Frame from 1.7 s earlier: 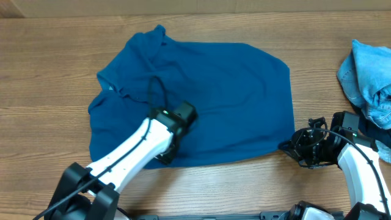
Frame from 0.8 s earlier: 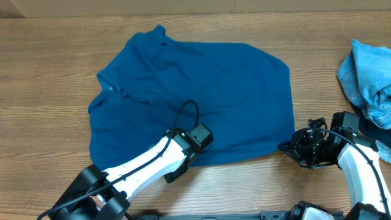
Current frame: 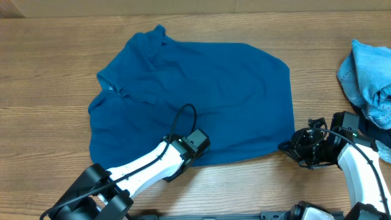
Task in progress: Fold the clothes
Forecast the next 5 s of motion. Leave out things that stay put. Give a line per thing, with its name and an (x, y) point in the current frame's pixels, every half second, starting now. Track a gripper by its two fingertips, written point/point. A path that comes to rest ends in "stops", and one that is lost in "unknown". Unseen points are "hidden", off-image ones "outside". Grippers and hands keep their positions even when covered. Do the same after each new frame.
robot's left gripper: (157, 156)/(163, 166) (156, 158)/(156, 158) (159, 153)/(159, 153) (157, 139)/(157, 139) (158, 129)/(158, 130) (154, 117)/(163, 128) (153, 119)/(163, 129) (166, 93)/(183, 104) (170, 73)/(189, 82) (169, 77)/(188, 86) (169, 76)/(189, 86)
robot's right gripper: (278, 147)/(278, 147) (278, 147)/(278, 147) (277, 142)/(278, 142) (279, 137)/(279, 137) (283, 126)/(283, 126) (283, 117)/(288, 123) (276, 124)/(280, 129) (274, 127)/(280, 133) (277, 111)/(278, 112) (270, 110)/(276, 116) (271, 120)/(279, 128)

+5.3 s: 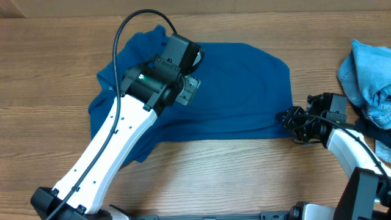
robot's left gripper: (169, 76)/(189, 86) (169, 76)/(189, 86) (168, 76)/(191, 88) (150, 71)/(187, 88) (145, 116)/(176, 126) (153, 137)/(173, 150) (153, 136)/(164, 143) (155, 138)/(161, 142) (155, 138)/(156, 138) (141, 129)/(141, 129) (137, 108)/(155, 118)
robot's right gripper: (275, 117)/(283, 124) (279, 114)/(279, 114) (278, 100)/(285, 109) (249, 112)/(257, 119) (259, 92)/(269, 99) (270, 83)/(283, 90) (271, 85)/(283, 92) (271, 85)/(284, 92) (271, 87)/(283, 94) (272, 87)/(285, 95) (271, 90)/(286, 98)

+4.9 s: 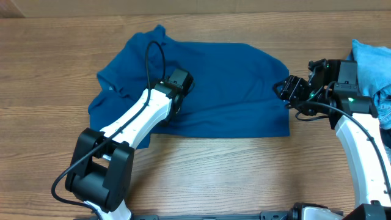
robot's left gripper: (138, 107)/(156, 117) (146, 124)/(166, 129) (139, 142)/(155, 142) (141, 138)/(153, 137) (142, 145)/(142, 145) (140, 137)/(141, 137) (126, 123)/(127, 123) (116, 107)/(121, 106) (117, 107)/(122, 106) (119, 107)/(126, 106) (120, 102)/(130, 101)
robot's right gripper: (272, 89)/(286, 97) (270, 91)/(286, 100) (270, 91)/(286, 100) (270, 92)/(286, 101) (270, 92)/(286, 101) (270, 92)/(286, 101) (270, 92)/(286, 101) (270, 92)/(287, 101) (271, 108)/(281, 115) (271, 116)/(277, 120) (267, 118)/(271, 120)

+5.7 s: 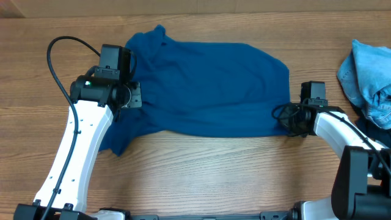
robot's left gripper: (119, 98)/(135, 96) (117, 109)/(138, 107) (137, 122)/(154, 123) (146, 124)/(160, 126) (145, 129)/(146, 130) (143, 105)/(146, 105) (131, 117)/(147, 121) (140, 133)/(155, 136) (139, 142)/(147, 143) (136, 145)/(136, 145) (135, 132)/(145, 133)
robot's right gripper: (283, 122)/(285, 123) (298, 125)/(300, 127) (298, 125)/(300, 126) stops

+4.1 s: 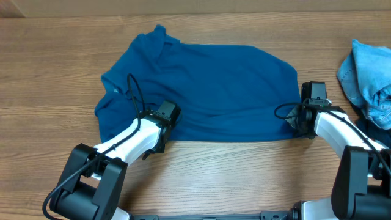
robot's left gripper: (140, 144)/(144, 144) (136, 138)/(136, 138) (135, 131)/(149, 132) (136, 138)/(150, 139) (133, 143)/(145, 145) (132, 148)/(138, 149) (134, 140)/(134, 140) (120, 118)/(120, 118) (104, 93)/(107, 92) (109, 104)/(122, 104) (146, 115)/(151, 115)

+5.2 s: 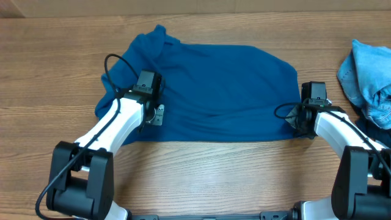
robot's left gripper: (150, 118)/(150, 118) (151, 115)/(151, 115) (136, 80)/(138, 81) (136, 105)/(139, 105) (121, 110)/(128, 109) (114, 75)/(122, 73) (122, 85)/(132, 84) (131, 93)/(142, 95) (137, 97)/(145, 98) (139, 94)/(146, 95) (148, 91)/(162, 94)

